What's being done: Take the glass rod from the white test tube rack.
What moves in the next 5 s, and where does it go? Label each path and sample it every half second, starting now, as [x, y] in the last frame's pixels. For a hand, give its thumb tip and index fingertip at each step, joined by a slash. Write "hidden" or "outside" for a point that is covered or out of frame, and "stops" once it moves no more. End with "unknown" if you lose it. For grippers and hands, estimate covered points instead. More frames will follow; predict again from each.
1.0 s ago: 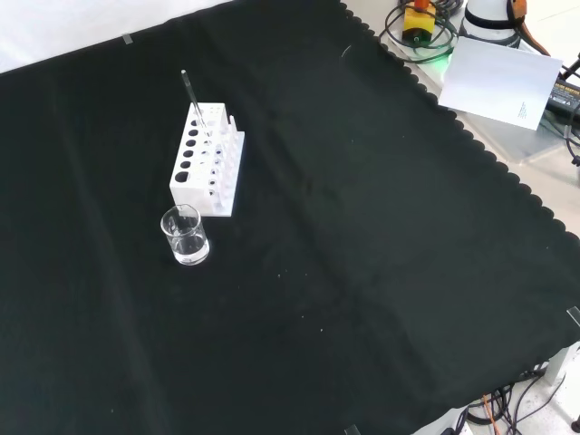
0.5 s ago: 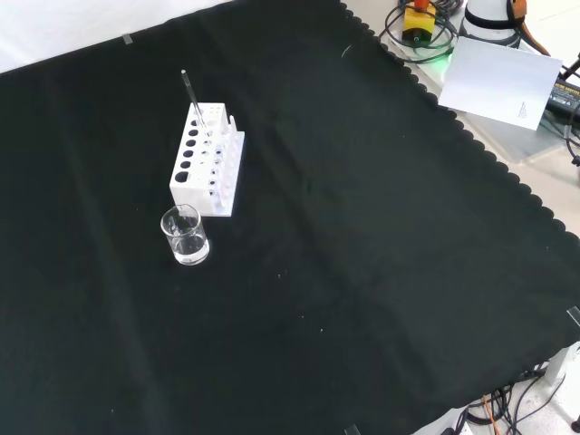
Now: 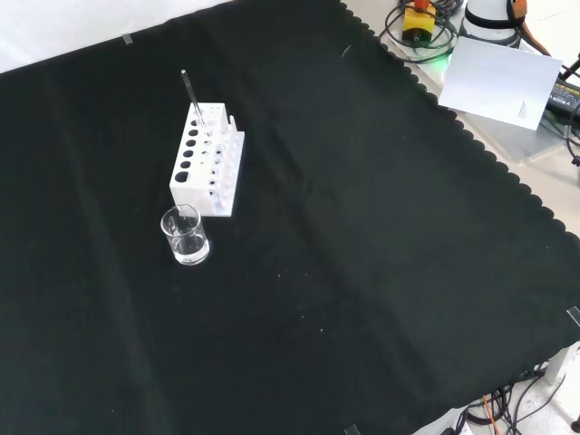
white and black robot hand: outside outside outside outside [193, 27]/[128, 16] [179, 45]/[121, 41] [191, 48]/[138, 47] [200, 57]/[157, 60] [202, 70]/[163, 73] [203, 79]/[169, 83] [204, 83]/[176, 87]

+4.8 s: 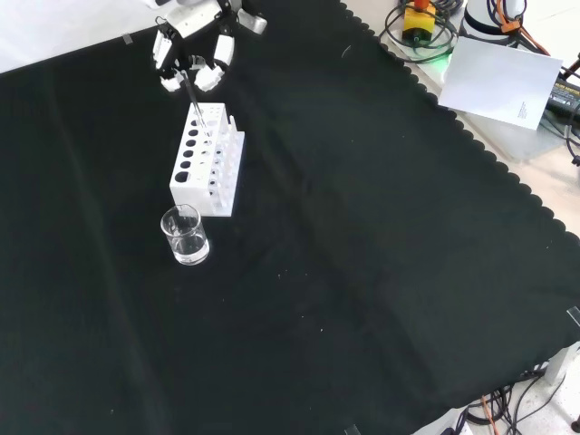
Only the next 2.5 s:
clear glass rod: [200, 114] [203, 115] [202, 112] [204, 92] [208, 63] [209, 57]
white and black robot hand: [203, 82]/[173, 85] [205, 85]/[180, 89] [199, 78]/[185, 81] [207, 55]/[193, 52] [208, 21]/[196, 13] [213, 8]/[199, 1]

